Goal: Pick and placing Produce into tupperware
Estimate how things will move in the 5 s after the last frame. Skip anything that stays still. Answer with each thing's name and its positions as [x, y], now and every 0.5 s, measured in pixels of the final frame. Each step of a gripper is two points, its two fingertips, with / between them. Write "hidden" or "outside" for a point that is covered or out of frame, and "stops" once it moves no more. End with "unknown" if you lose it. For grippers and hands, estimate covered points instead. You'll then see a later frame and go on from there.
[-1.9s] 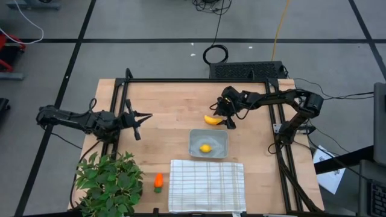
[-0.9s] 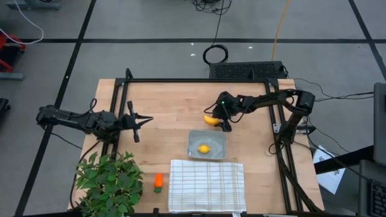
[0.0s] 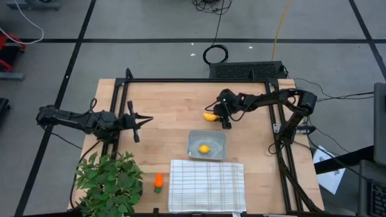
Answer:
yellow banana: [212, 117] [214, 108] [216, 104] [217, 111] [216, 121] [213, 130] [213, 139] [212, 142] [209, 145] [209, 149] [206, 149]
robot's right gripper: [213, 121]/[212, 116] [213, 112]/[213, 106] [217, 107]/[216, 102] [221, 114]/[219, 108] [222, 128]/[220, 122] [217, 135]/[214, 130] [219, 145]/[215, 140] [216, 145]/[212, 140] [212, 145]/[209, 140] [213, 152]/[210, 147] [211, 151]/[207, 146]

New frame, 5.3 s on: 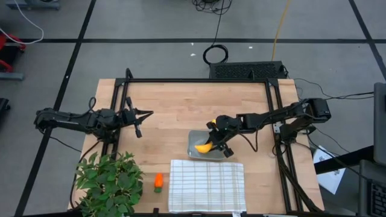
robot's right gripper: [208, 150]/[205, 145] [211, 153]/[208, 148] [212, 152]/[209, 147] [211, 155]/[209, 150] [212, 155]/[209, 149] [209, 152]/[206, 145] [208, 145]/[206, 141] [203, 132]/[203, 132] [201, 118]/[201, 118] [200, 120]/[200, 120] [200, 126]/[200, 126]

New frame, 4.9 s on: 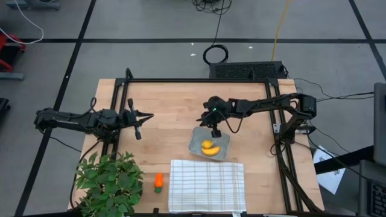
robot's right gripper: [200, 126]/[200, 126] [200, 128]/[200, 128] [199, 131]/[199, 131] [199, 130]/[199, 130] [201, 125]/[201, 125] [213, 123]/[213, 123] [221, 125]/[221, 125] [224, 127]/[224, 127] [225, 133]/[225, 133] [229, 131]/[229, 131] [236, 128]/[236, 128]

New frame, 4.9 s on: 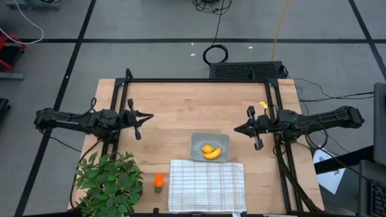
robot's left gripper: [154, 115]/[154, 116] [154, 115]/[154, 116] [154, 115]/[154, 116] [154, 115]/[154, 116] [155, 118]/[155, 119] [163, 121]/[163, 122] [170, 128]/[170, 129] [176, 135]/[176, 136] [175, 144]/[175, 145] [171, 158]/[171, 159] [169, 164]/[168, 165]

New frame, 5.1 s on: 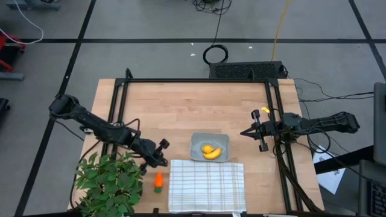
robot's left gripper: [168, 166]/[167, 167] [167, 168]/[163, 172] [170, 161]/[161, 168] [171, 159]/[163, 169] [171, 155]/[164, 167] [168, 162]/[159, 171] [166, 168]/[156, 175] [166, 168]/[156, 175] stops

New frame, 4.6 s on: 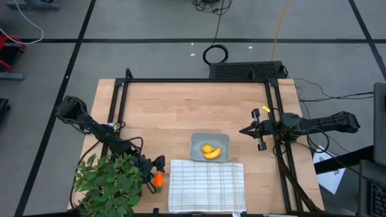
robot's left gripper: [165, 173]/[154, 178] [167, 167]/[158, 174] [170, 149]/[166, 161] [173, 139]/[178, 147] [174, 149]/[180, 155] [170, 140]/[178, 147] [166, 151]/[175, 156] [158, 168]/[169, 173] [155, 174]/[166, 179] [153, 178]/[164, 183] [153, 182]/[164, 187]

